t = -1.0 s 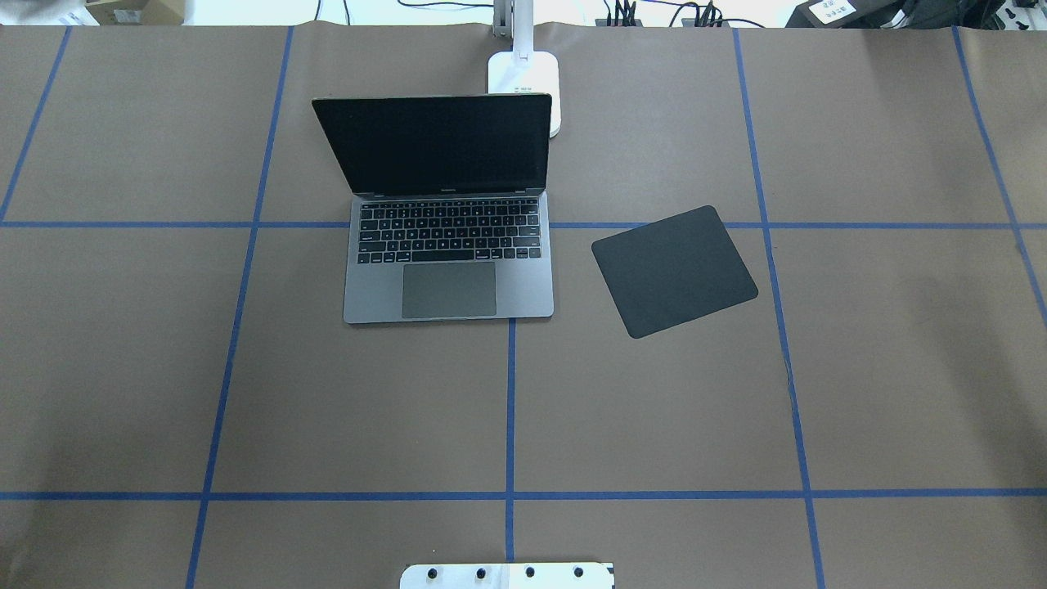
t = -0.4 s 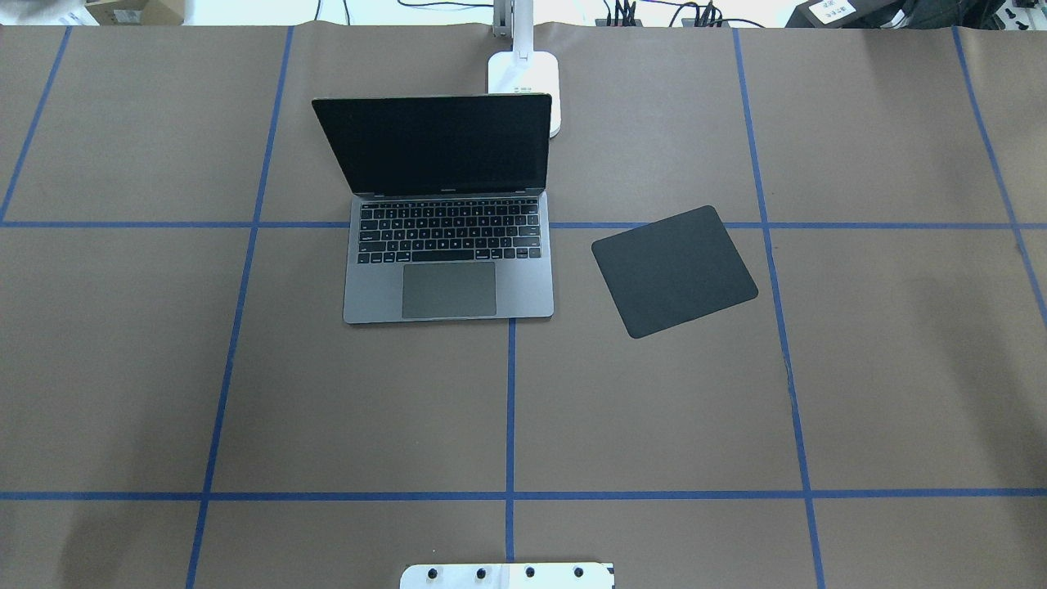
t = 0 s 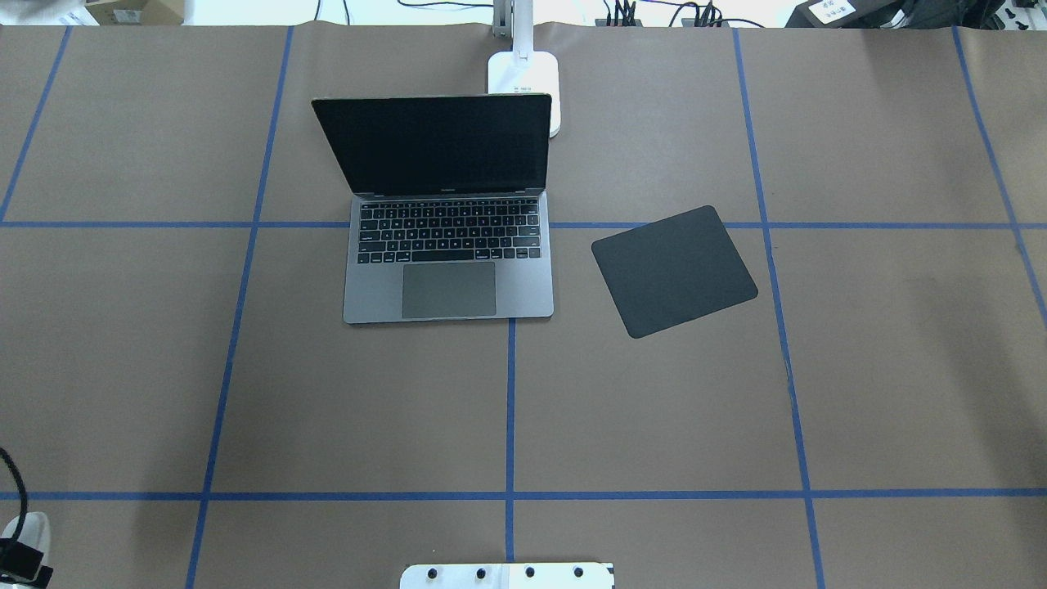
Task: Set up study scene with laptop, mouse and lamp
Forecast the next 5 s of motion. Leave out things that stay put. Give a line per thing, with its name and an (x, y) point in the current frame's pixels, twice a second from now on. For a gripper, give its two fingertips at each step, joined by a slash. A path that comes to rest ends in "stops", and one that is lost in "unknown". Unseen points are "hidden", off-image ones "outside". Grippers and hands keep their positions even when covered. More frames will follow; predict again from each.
white computer mouse: (18, 568) (249, 452) (411, 377) (566, 306) hidden hidden hidden hidden (635, 276) stops
robot gripper: (0, 566)/(47, 571) (222, 445)/(279, 446) (385, 370)/(439, 369) (542, 299)/(592, 296) (568, 292)/(614, 285) (594, 285)/(637, 274) (610, 281)/(657, 265) (608, 277)/(676, 259) (508, 282)/(586, 275) outside outside

